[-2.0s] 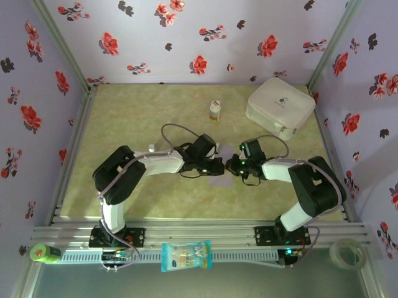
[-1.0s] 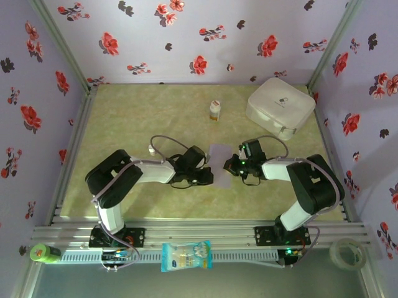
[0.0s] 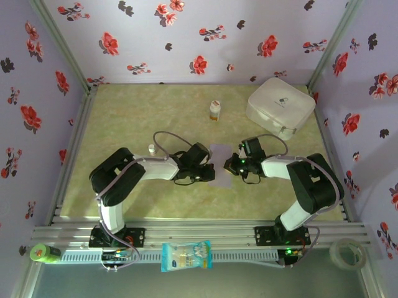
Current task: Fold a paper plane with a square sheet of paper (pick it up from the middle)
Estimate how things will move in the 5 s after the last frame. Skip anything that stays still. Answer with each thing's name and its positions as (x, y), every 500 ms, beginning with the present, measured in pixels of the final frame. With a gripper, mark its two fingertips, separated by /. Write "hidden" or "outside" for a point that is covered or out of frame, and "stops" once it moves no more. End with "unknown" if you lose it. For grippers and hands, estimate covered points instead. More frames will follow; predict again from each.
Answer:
robot's left gripper: (214, 177)/(214, 177) (214, 177)/(214, 177) (214, 176)/(214, 176) (214, 178)/(214, 178) (211, 168)/(212, 168) (213, 171)/(214, 171) (211, 173)/(212, 173) stops
robot's right gripper: (225, 167)/(225, 167) (218, 170)/(218, 170) (228, 166)/(228, 166) (236, 159)/(236, 159) (233, 162)/(237, 164) (229, 177)/(231, 179) (226, 183)/(231, 187) (225, 182)/(230, 187) (219, 171)/(224, 176) (222, 166)/(227, 171) (223, 166)/(226, 169)

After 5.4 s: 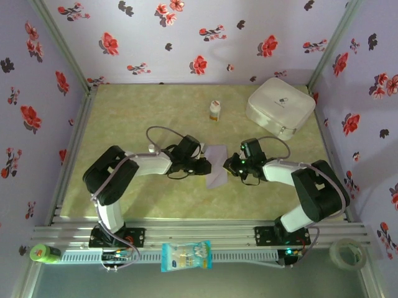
lavender paper sheet: (216, 166) (227, 158) (231, 158) (219, 162) (207, 165) (207, 165) (206, 165) (206, 165) (206, 165) stops
robot's left gripper: (208, 170)/(211, 170) (196, 162)/(199, 162) (174, 149)/(179, 148) (150, 147)/(156, 145) (176, 154)/(182, 153) (189, 166)/(194, 165) (193, 170)/(199, 167) (194, 172)/(198, 170) (196, 171)/(200, 170) stops
robot's right gripper: (224, 166)/(225, 167) (232, 154)/(232, 154) (238, 151)/(238, 151) (201, 163)/(204, 162) (223, 159)/(224, 159) (216, 168)/(217, 168) (215, 169)/(215, 169) (215, 169)/(215, 169) (215, 169)/(215, 169) (211, 166)/(215, 169) (207, 173)/(215, 171)

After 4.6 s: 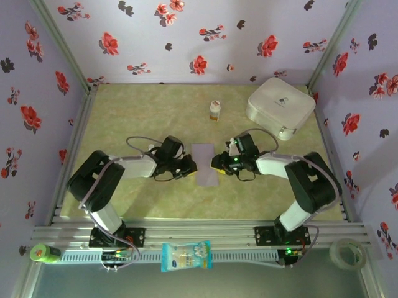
robot's left gripper: (197, 170)/(197, 170) (197, 169)/(197, 169) (197, 170)/(197, 170) (197, 170)/(197, 170) (197, 170)/(197, 170) (192, 171)/(197, 167) (186, 144)/(192, 141) (200, 151)/(203, 150) (199, 157)/(202, 157) stops
robot's right gripper: (211, 165)/(216, 168) (204, 182)/(212, 177) (199, 191)/(206, 180) (199, 181)/(203, 176) (201, 179)/(202, 178) (202, 177)/(202, 177) (202, 176)/(202, 176) (197, 176)/(197, 176) (196, 175)/(196, 175) (202, 171)/(202, 171) (204, 169)/(204, 169)

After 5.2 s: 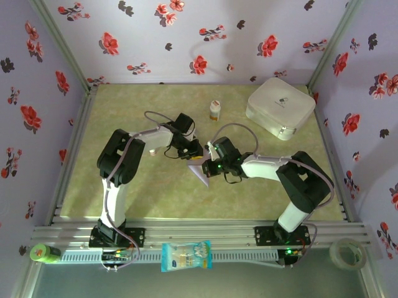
robot's left gripper: (199, 157)/(202, 157) (199, 157)/(202, 157) (199, 157)/(202, 157) (199, 157)/(202, 157) (199, 157)/(202, 157) (199, 157)/(201, 157) (198, 154)/(201, 152) (192, 151)/(193, 151) (197, 164)/(197, 164) (199, 169)/(199, 169) (200, 170)/(200, 170)

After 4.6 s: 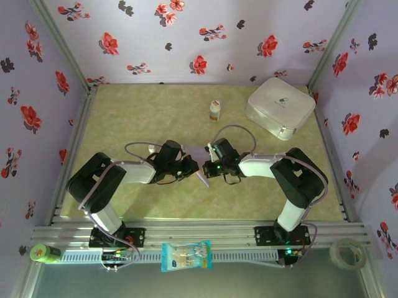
robot's right gripper: (205, 170)/(205, 170) (205, 170)/(205, 170) (204, 170)/(207, 170) (204, 167)/(205, 167) (199, 180)/(199, 180) (201, 182)/(201, 182) (201, 183)/(201, 183) (206, 187)/(206, 187) (205, 180)/(205, 180) stops

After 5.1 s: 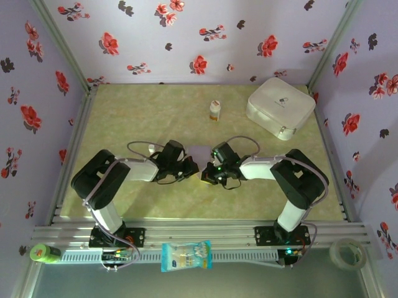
robot's left gripper: (199, 171)/(199, 171) (199, 172)/(199, 172) (192, 168)/(192, 168) (187, 160)/(187, 160) (198, 163)/(198, 163) (197, 173)/(197, 173) stops
robot's right gripper: (203, 180)/(203, 180) (203, 180)/(203, 180) (203, 180)/(203, 180) (204, 181)/(204, 181) (207, 182)/(207, 182) (207, 182)/(207, 182) (203, 179)/(204, 179) (201, 179)/(202, 179) (208, 186)/(209, 186) (211, 179)/(212, 179) (212, 184)/(212, 184)

